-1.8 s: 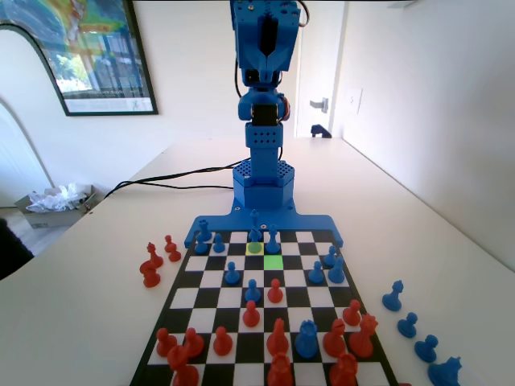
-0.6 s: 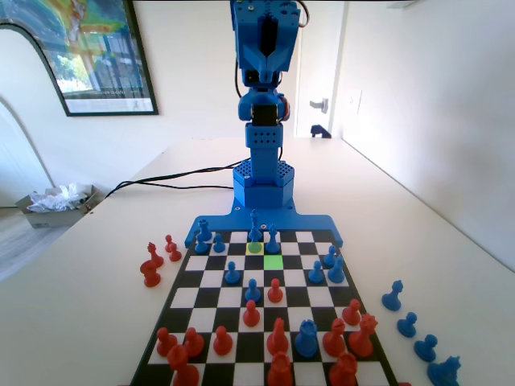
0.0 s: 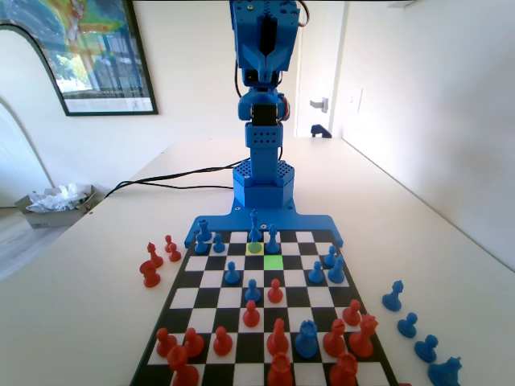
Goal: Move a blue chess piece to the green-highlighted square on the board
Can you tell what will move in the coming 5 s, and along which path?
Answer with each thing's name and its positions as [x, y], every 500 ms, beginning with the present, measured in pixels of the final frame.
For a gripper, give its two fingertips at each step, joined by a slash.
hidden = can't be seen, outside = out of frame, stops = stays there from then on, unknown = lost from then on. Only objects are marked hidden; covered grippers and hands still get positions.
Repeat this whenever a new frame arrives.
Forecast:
gripper: [274, 103]/[274, 103] [273, 101]/[273, 101] [246, 163]/[246, 163] [242, 198]/[242, 198] [249, 226]/[248, 226] [254, 235]/[247, 235] [257, 240]/[249, 240] [258, 245]/[250, 244] [259, 249]/[251, 249] [261, 252]/[252, 252] [261, 252]/[258, 252]

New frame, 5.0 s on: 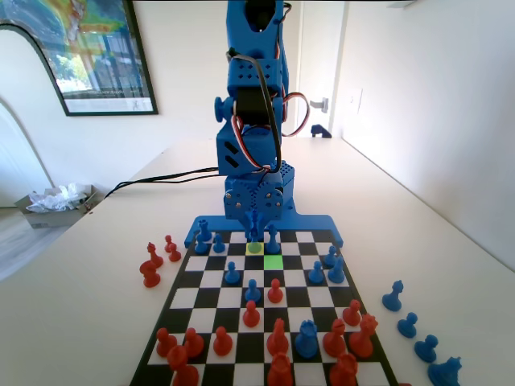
blue chess pawn: [254, 244] [255, 245] [261, 250] [267, 254] [272, 256] stops
gripper: [261, 252]/[258, 252] [259, 246]/[256, 246] [273, 244]/[270, 244] [274, 261]/[272, 260] [282, 263]/[279, 263] [281, 262]/[278, 262] [280, 264]/[274, 264] [281, 259]/[269, 258] [281, 232]/[278, 231] [267, 174]/[267, 174] [263, 137]/[263, 137]

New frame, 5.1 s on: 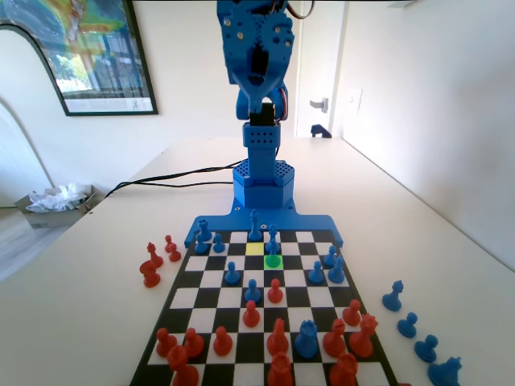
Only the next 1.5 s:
gripper: [265, 133]/[265, 133] [273, 115]/[273, 115] [273, 100]/[272, 100] [273, 100]/[272, 100]

